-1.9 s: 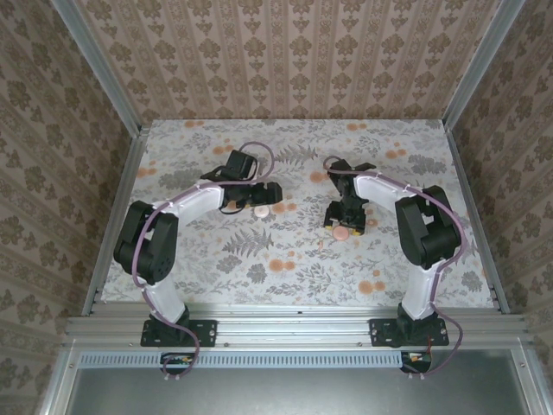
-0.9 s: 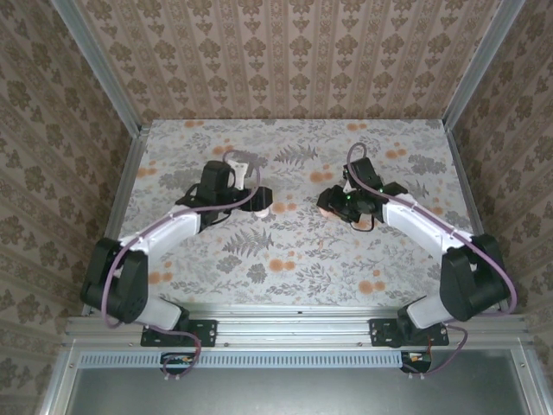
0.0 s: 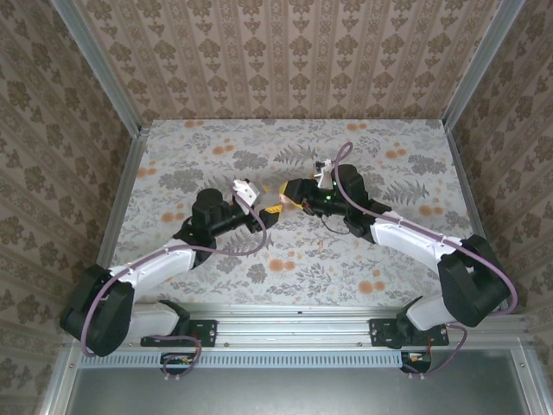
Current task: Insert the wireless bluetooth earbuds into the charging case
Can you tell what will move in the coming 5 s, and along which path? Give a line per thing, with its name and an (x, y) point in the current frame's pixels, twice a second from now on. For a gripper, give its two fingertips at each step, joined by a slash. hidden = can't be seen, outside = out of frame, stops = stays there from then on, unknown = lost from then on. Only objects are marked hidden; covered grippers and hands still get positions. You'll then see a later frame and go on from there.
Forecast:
pink charging case: (287, 197) (278, 199) (273, 199) (274, 196) (275, 193) (277, 197) (279, 200) (283, 204) (291, 209) (293, 218) (290, 225)
robot's left gripper: (268, 190)/(281, 207) (271, 190)/(282, 202) (275, 194)/(279, 199) (271, 189)/(274, 192) (276, 195)/(278, 200) (278, 199)/(279, 205) (279, 200)/(280, 205) (282, 202)/(283, 208) (277, 197)/(282, 218) (280, 217)/(282, 236) (285, 219)/(287, 237)
robot's right gripper: (281, 191)/(288, 197) (271, 192)/(276, 197) (271, 193)/(277, 199) (288, 186)/(299, 188) (301, 212)/(311, 193) (295, 217)/(296, 202) (290, 213)/(289, 198) (286, 210)/(285, 202) (294, 212)/(294, 208) (305, 227)/(304, 223) (296, 228)/(296, 224)

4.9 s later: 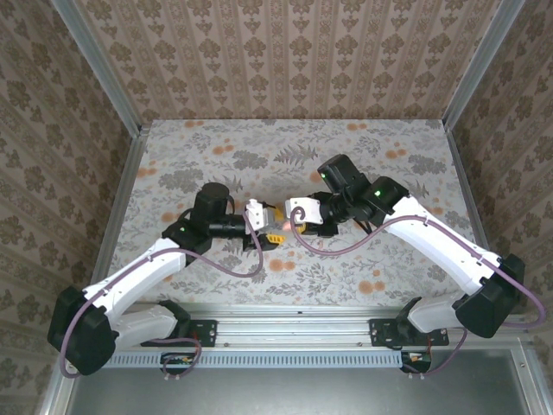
pink charging case: (291, 226) (287, 224) (286, 217) (285, 211) (284, 209) (285, 210) (285, 210) (286, 211) (288, 216) (289, 222) (290, 224)
robot's left gripper: (284, 220)/(285, 238) (289, 224)/(289, 231) (286, 217)/(287, 223) (286, 209)/(287, 215) (285, 206)/(286, 213) (286, 209)/(287, 215) (286, 210)/(287, 216) (287, 211)/(288, 217) (283, 213)/(286, 231) (287, 219)/(288, 237) (289, 222)/(290, 235)
robot's right gripper: (299, 227)/(298, 223) (294, 229)/(293, 225) (303, 225)/(303, 212) (301, 220)/(302, 205) (299, 221)/(301, 203) (297, 220)/(297, 203) (293, 219)/(292, 205) (293, 217)/(292, 210) (301, 218)/(300, 213) (300, 225)/(300, 221) (297, 227)/(296, 222)

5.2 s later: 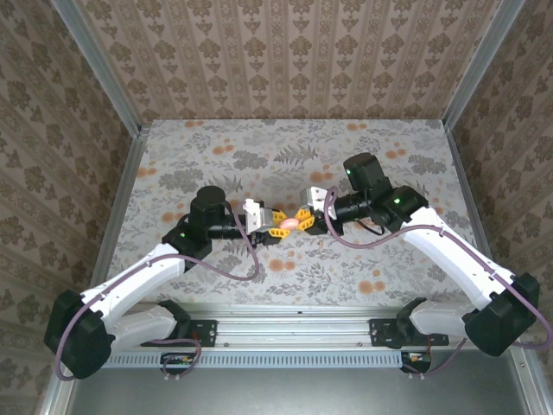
pink charging case: (289, 224) (289, 223) (289, 222) (289, 220) (289, 217) (283, 210) (269, 210) (257, 207) (251, 202) (245, 197) (242, 195)
robot's left gripper: (290, 224)/(290, 232) (289, 223)/(290, 229) (290, 224)/(291, 230) (289, 221)/(290, 227) (288, 221)/(289, 227) (282, 214)/(283, 220) (268, 214)/(271, 218) (256, 211)/(260, 214) (250, 207)/(253, 210) (244, 203)/(248, 206) (241, 201)/(245, 203)
robot's right gripper: (296, 227)/(296, 222) (296, 228)/(295, 216) (291, 227)/(290, 210) (293, 219)/(294, 202) (296, 201)/(299, 186) (302, 198)/(308, 182) (315, 210)/(326, 207) (323, 226)/(337, 231) (321, 229)/(335, 235) (318, 231)/(331, 237) (314, 229)/(327, 234)

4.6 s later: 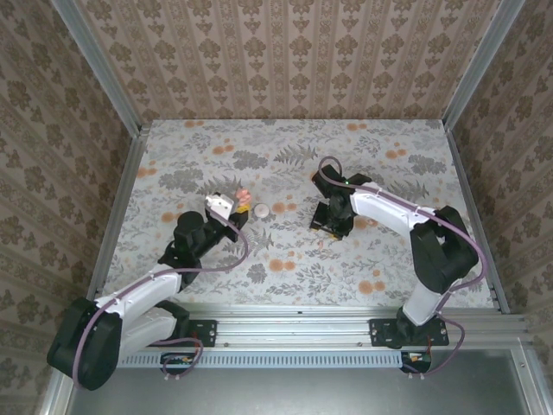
pink charging case: (244, 196) (242, 195) (240, 195) (240, 195) (240, 195) (241, 195) (247, 198) (261, 204) (273, 208) (281, 206) (285, 202)
robot's left gripper: (243, 202)/(247, 205) (240, 200)/(244, 203) (240, 200)/(244, 203) (239, 200)/(243, 202) (240, 200)/(244, 203) (240, 200)/(244, 203) (242, 205)/(246, 207) (258, 210)/(262, 213) (272, 214)/(275, 217) (280, 213)/(283, 217) (287, 208)/(290, 211)
robot's right gripper: (317, 230)/(329, 236) (313, 229)/(326, 234) (311, 236)/(324, 239) (315, 242)/(325, 244) (318, 246)/(326, 248) (319, 246)/(325, 247) (320, 244)/(324, 245) (318, 236)/(322, 237) (312, 229)/(316, 230) (305, 213)/(309, 213) (295, 198)/(299, 196)

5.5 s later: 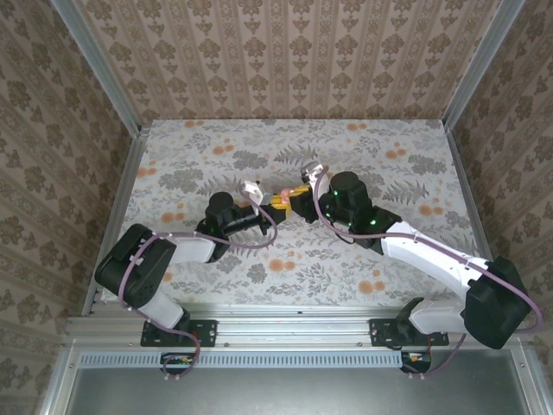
pink charging case: (287, 195) (287, 192) (287, 191) (287, 190) (271, 189) (258, 198) (251, 200) (248, 200) stops
pink earbud: hidden hidden hidden (303, 235) (310, 242) (310, 242) (310, 242) (310, 242) (310, 245) (312, 252) (313, 252)
robot's left gripper: (289, 202)/(292, 206) (289, 199)/(291, 203) (289, 198)/(291, 202) (289, 198)/(291, 202) (273, 195)/(276, 198) (260, 204)/(264, 206) (252, 205)/(255, 208) (249, 205)/(252, 207) stops
robot's right gripper: (289, 196)/(293, 193) (284, 197)/(288, 193) (285, 196)/(290, 192) (284, 195)/(293, 187) (297, 197)/(306, 192) (306, 224)/(317, 224) (304, 235)/(315, 236) (301, 236)/(309, 237) (298, 242)/(305, 243) stops

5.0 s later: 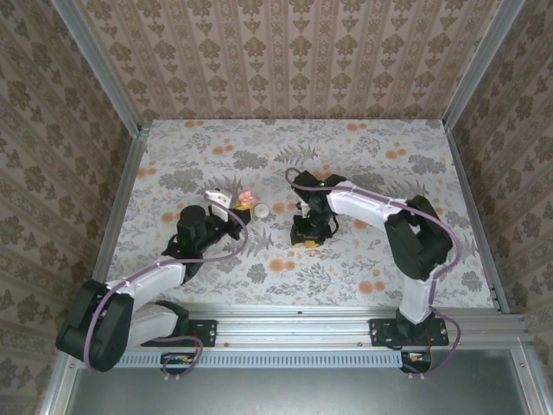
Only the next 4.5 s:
pink charging case: (245, 198) (240, 196) (237, 195) (234, 194) (231, 192) (230, 192) (230, 192) (230, 193) stops
robot's left gripper: (247, 204)/(250, 206) (240, 202)/(244, 204) (238, 201)/(242, 203) (236, 199)/(240, 201) (231, 197)/(235, 199) (231, 197)/(235, 199) (231, 197)/(235, 199) (231, 197)/(235, 199) (231, 198)/(235, 199) (233, 202)/(237, 204)
robot's right gripper: (297, 246)/(306, 246) (311, 244)/(321, 251) (315, 234)/(321, 245) (314, 242)/(318, 253) (311, 242)/(314, 253) (308, 246)/(312, 258) (312, 251)/(315, 261) (313, 250)/(316, 258) (314, 251)/(316, 257) (313, 238)/(317, 243)

